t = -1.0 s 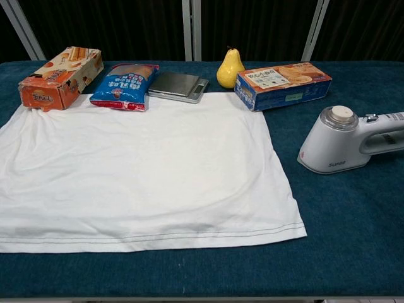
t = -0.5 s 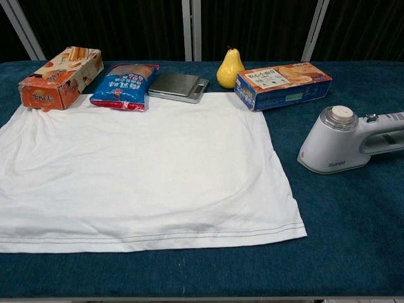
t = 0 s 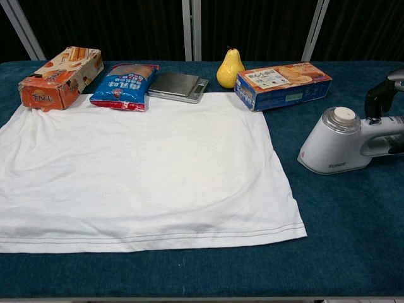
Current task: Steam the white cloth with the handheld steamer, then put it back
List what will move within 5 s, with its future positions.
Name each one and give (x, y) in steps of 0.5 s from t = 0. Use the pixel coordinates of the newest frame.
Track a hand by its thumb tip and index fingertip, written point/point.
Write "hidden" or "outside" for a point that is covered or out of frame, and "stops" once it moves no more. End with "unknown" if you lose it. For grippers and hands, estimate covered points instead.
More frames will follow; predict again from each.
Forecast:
white handheld steamer: (356, 142) (356, 143) (356, 143) (358, 144) (362, 149) (362, 143) (349, 124) (319, 116) (261, 98) (252, 102) (229, 130)
left robot hand: outside outside outside outside outside outside outside outside outside (50, 196)/(82, 153) (54, 196)/(84, 166)
right robot hand: (389, 151)/(370, 121) (385, 159)/(368, 124) (380, 163)/(369, 126) (380, 173)/(371, 132) (381, 182)/(375, 138) (377, 176)/(375, 132) (360, 145)/(362, 114) (327, 128)/(331, 101) (273, 108)/(273, 77) (259, 109)/(259, 82) (237, 134)/(234, 110)

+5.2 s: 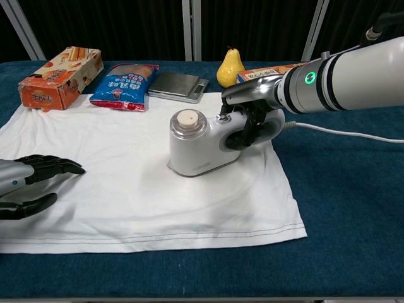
white handheld steamer: (220, 141) (221, 155) (215, 142) (231, 127) (217, 132) (214, 130) (239, 108) (212, 138) (263, 119) (338, 108) (344, 116)
left robot hand: (56, 196)/(85, 172) (58, 198)/(86, 173) (59, 199)/(86, 173) (60, 200)/(87, 174) (59, 200)/(87, 173) (59, 198)/(87, 172) (60, 196)/(88, 170) (59, 197)/(86, 171) (50, 188)/(79, 162) (18, 155)/(49, 131) outside
right robot hand: (228, 144)/(223, 121) (230, 158)/(224, 133) (223, 144)/(219, 121) (237, 130)/(235, 107) (224, 135)/(222, 112) (222, 134)/(221, 111) (246, 114)/(246, 90) (221, 140)/(220, 117) (270, 123)/(271, 101) (345, 121)/(349, 92) (366, 137)/(349, 89)

